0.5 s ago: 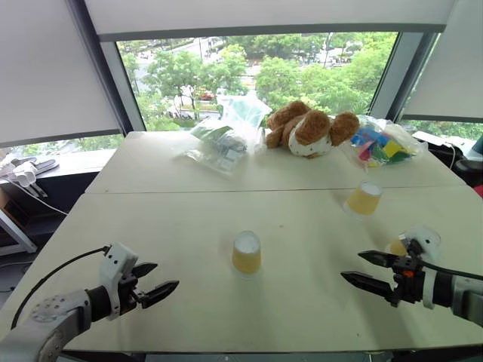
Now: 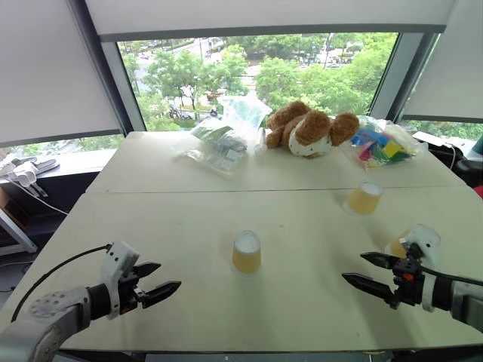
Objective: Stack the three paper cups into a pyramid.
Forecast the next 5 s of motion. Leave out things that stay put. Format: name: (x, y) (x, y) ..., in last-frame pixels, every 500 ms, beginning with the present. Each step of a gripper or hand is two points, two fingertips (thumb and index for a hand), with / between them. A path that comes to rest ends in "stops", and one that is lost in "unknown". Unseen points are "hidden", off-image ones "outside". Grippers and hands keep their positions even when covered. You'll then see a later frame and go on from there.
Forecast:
yellow paper cup: (411, 245) (408, 244) (405, 242) (402, 241) (402, 241) (317, 241) (312, 242) (309, 241) stops
yellow paper cup: (363, 200) (360, 199) (357, 198) (354, 197) (354, 197) (354, 197) (354, 197) (349, 196) (346, 194) (346, 205) (344, 233)
yellow paper cup: (246, 254) (244, 254) (242, 254) (240, 254) (240, 254) (240, 254) (240, 254) (237, 255) (235, 255) (236, 255) (239, 254)
left gripper: (182, 282)/(162, 265) (193, 279)/(178, 255) (204, 276)/(195, 245) (213, 273)/(208, 238) (213, 270)/(206, 236) (211, 271)/(204, 238) (211, 278)/(204, 244) (222, 257)/(212, 225) stops
right gripper: (341, 274)/(359, 255) (361, 256)/(386, 244) (380, 238)/(412, 233) (393, 226)/(430, 227) (395, 224)/(425, 226) (306, 230)/(329, 219) (303, 228)/(325, 210) (342, 175)/(373, 170) (339, 177)/(365, 175) (337, 192)/(359, 187) (332, 222)/(352, 210)
human hand: outside outside outside (416, 137)/(412, 120) (427, 134)/(419, 127) (455, 145)/(448, 135) outside (474, 152)/(472, 146) (469, 151)/(467, 144) (468, 151)/(466, 143) outside

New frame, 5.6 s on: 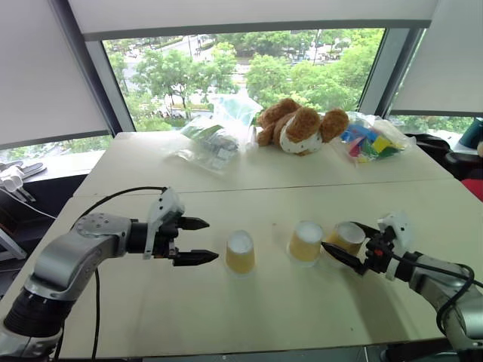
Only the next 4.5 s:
yellow paper cup: (240, 253) (240, 253) (243, 254) (246, 254) (263, 247) (305, 229) (346, 210) (343, 220) (344, 219) (339, 218)
left gripper: (219, 255)/(210, 225) (221, 253)/(211, 223) (239, 258)/(230, 226) (252, 255)/(246, 227) (275, 245)/(271, 223) (320, 225)/(315, 203) (365, 204)/(360, 183) (361, 219)/(359, 196) (365, 220)/(362, 195) (358, 220)/(354, 186)
right gripper: (321, 242)/(350, 222) (347, 220)/(372, 198) (337, 243)/(355, 215) (322, 291)/(335, 257) (323, 296)/(339, 263) (328, 296)/(346, 266) (332, 296)/(352, 268) (354, 293)/(383, 272) (361, 278)/(392, 262) (357, 274)/(387, 257)

